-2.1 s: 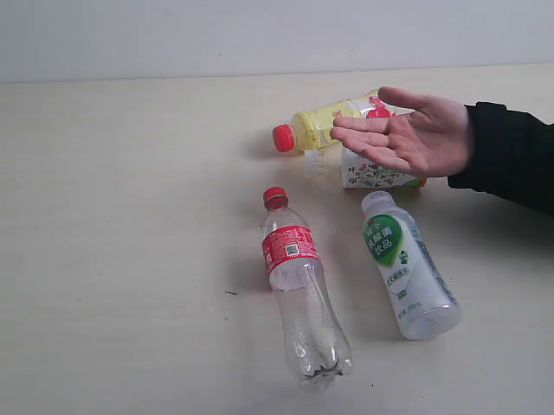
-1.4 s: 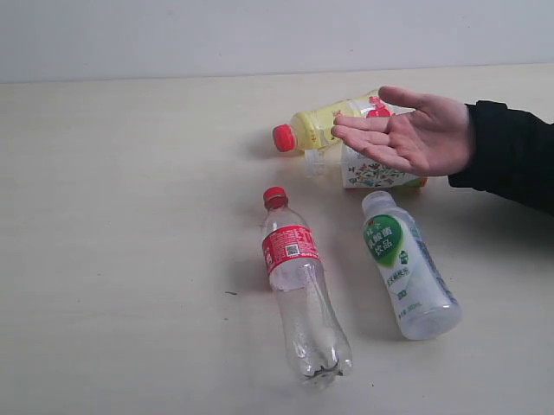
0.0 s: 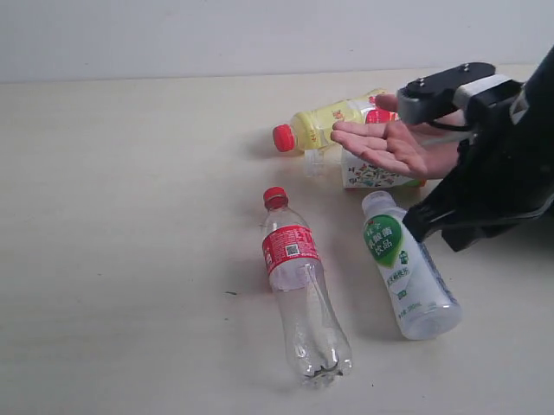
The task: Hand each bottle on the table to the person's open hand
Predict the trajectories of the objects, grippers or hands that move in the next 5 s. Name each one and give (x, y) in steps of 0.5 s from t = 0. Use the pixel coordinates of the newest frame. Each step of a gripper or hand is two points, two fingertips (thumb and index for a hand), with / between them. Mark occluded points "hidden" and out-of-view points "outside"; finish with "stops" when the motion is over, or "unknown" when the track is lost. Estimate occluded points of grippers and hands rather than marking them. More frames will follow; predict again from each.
white bottle with green label: (410, 268) (410, 268) (411, 268) (413, 269) (427, 259) (449, 193) (446, 129) (439, 151) (440, 171) (446, 185) (448, 188)
person's hand: (377, 100)/(333, 126) (375, 101)/(333, 126) (376, 100)/(335, 121) (377, 98)/(336, 116) (377, 98)/(336, 115) (377, 106)/(337, 126) (381, 121)/(338, 143) (387, 126)/(339, 146) (391, 132)/(342, 152) (397, 142)/(346, 163) (398, 143)/(347, 163)
robot's right gripper: (455, 243)/(455, 243) (411, 259)/(432, 249) (380, 279)/(435, 257) (383, 284)/(429, 265) (391, 281)/(439, 262) (432, 224)/(493, 206) (384, 133)/(443, 123) (407, 166)/(460, 153) (404, 178)/(455, 165) (416, 205)/(467, 190) (416, 205)/(467, 190)

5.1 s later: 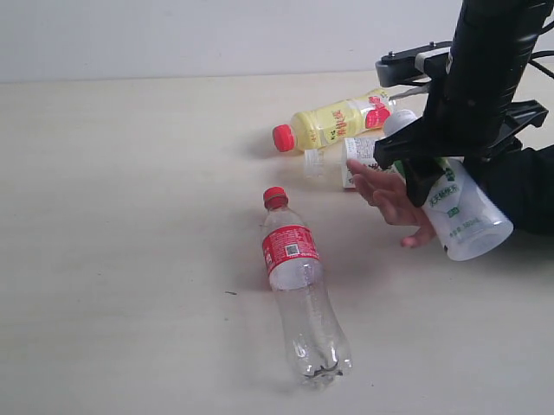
white bottle with green label: (448, 188) (438, 179) (438, 177) (438, 177) (443, 173) (450, 167) (456, 162) hidden hidden hidden hidden
person's hand: (398, 143)/(347, 163) (424, 143)/(347, 152) (428, 141)/(348, 150) (425, 137)/(349, 149) (426, 121)/(358, 141) (428, 100)/(368, 131) (430, 80)/(379, 122) outside outside outside outside
robot's right gripper: (415, 204)/(467, 189) (410, 208)/(474, 188) (409, 207)/(473, 186) (410, 178)/(474, 156) (525, 69)/(549, 61) outside outside outside outside stops

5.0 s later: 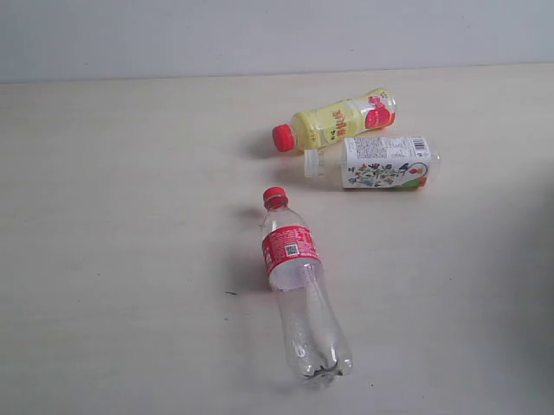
clear cola bottle with red label: (303, 288) (303, 288) (303, 288) (303, 288) (303, 288) (303, 288) (303, 288) (303, 288) (301, 288) (294, 288) (290, 288)
person's hand: outside outside (457, 64)/(420, 102) (388, 109)/(330, 150) (387, 115)/(330, 153) (386, 119)/(331, 154) (386, 119)/(332, 153) (386, 120)/(332, 154) stops
robot's right gripper: outside outside outside outside outside outside (404, 193)/(405, 192) (312, 246)/(313, 245) (271, 290)/(332, 260) (258, 296)/(317, 271) (255, 294)/(314, 272)

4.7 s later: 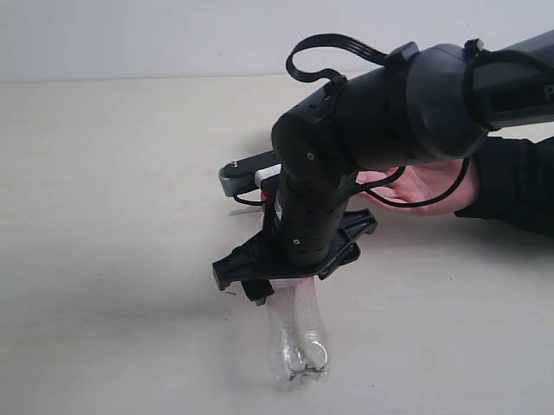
clear cola bottle with red label: (290, 288) (291, 288) (290, 272) (288, 249) (286, 226) (402, 144) (472, 124) (461, 160) (444, 169) (428, 177) (425, 179)
person's hand: (384, 122)/(331, 157) (384, 122)/(331, 157) (383, 122)/(330, 158) (382, 122)/(330, 158) (382, 123)/(330, 158) (384, 122)/(330, 159) (388, 121)/(330, 158) (390, 123)/(331, 156) (391, 125)/(332, 158) (393, 127)/(333, 160) (396, 127)/(336, 156)
robot's right gripper: (257, 299)/(316, 275) (256, 295)/(315, 273) (258, 302)/(317, 279) (266, 299)/(311, 280) (251, 251)/(301, 231) (355, 155)/(416, 132) (437, 129)/(497, 114) (408, 188)/(459, 171) (407, 181)/(454, 162) (396, 187)/(440, 170) (392, 194)/(434, 176)

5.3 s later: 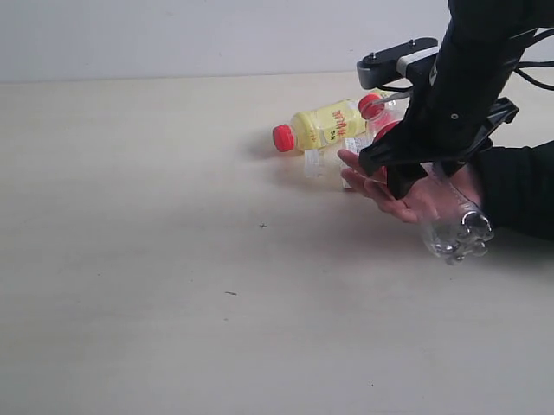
person's hand: (398, 127)/(338, 153) (401, 127)/(341, 151) (405, 126)/(342, 150) (412, 99)/(357, 138) outside outside outside outside outside outside outside
robot's right gripper: (393, 195)/(436, 178) (387, 201)/(444, 178) (456, 107)/(479, 99) outside outside outside outside stops

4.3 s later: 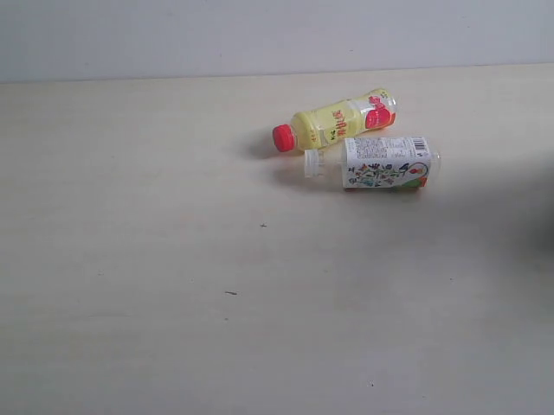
person's hand: outside outside (412, 105)/(332, 177) (387, 131)/(332, 176) (385, 137)/(333, 179) (379, 144)/(332, 179) (380, 145)/(333, 181) stops
robot's right gripper: outside outside outside outside outside outside outside (444, 79)/(444, 79) (401, 104)/(400, 98) (367, 148)/(362, 124) (361, 156)/(353, 113)

